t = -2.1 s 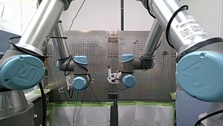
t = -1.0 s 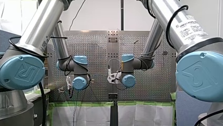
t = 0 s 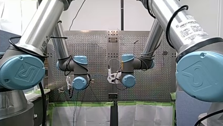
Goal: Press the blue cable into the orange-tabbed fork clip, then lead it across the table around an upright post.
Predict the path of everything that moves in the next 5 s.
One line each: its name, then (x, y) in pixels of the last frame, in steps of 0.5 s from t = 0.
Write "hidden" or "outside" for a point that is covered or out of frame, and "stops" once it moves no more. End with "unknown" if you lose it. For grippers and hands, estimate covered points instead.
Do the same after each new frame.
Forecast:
robot's left gripper: (88, 77) (88, 77) (88, 77) (88, 77) (88, 77) (88, 77) (88, 77) (88, 77) (87, 83) (87, 84) (87, 79)
robot's right gripper: (120, 74) (120, 74) (120, 74) (120, 74) (120, 74) (120, 74) (120, 74) (120, 74) (119, 81) (120, 91) (119, 82)

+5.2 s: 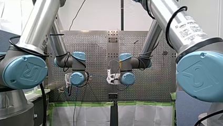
blue cable: (79, 86) (78, 86) (77, 86) (76, 86) (74, 87) (74, 88) (75, 88) (76, 88) (76, 88) (77, 88) (77, 89)
robot's left gripper: (86, 75) (84, 73) (81, 76) (76, 81) (74, 82) (77, 87) (79, 88) (80, 87) (80, 86) (80, 85) (80, 89)
robot's right gripper: (119, 78) (118, 74) (116, 79) (115, 78) (115, 85) (116, 86) (115, 86) (116, 89) (116, 90) (118, 89) (119, 89)

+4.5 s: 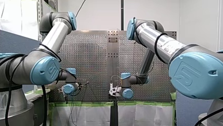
robot's left gripper: (80, 85) (80, 89) (78, 88) (79, 85) (79, 85) (77, 85) (78, 88) (79, 90) (79, 89) (81, 87) (86, 83)
robot's right gripper: (118, 89) (119, 89) (119, 87) (120, 85) stops

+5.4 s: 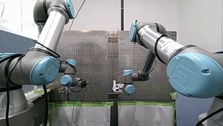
robot's left gripper: (85, 84) (83, 84) (83, 86) (84, 85) (85, 85) (89, 84) (95, 81) (93, 84) (92, 82) (93, 81) (92, 85)

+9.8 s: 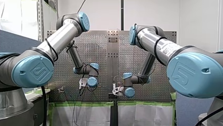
blue cable: (83, 88) (83, 87) (84, 87) (85, 86) (85, 85) (86, 84) (86, 84) (87, 83) (87, 82) (88, 81) (89, 80)
robot's left gripper: (94, 84) (96, 82) (100, 78) (103, 69) (105, 67) (105, 63) (106, 60) (105, 56) (106, 52) (107, 49) (109, 46)
robot's right gripper: (121, 89) (121, 88) (121, 83) (121, 76) (121, 66) (122, 60) (122, 54) (122, 49) (123, 44) (123, 42) (124, 39)

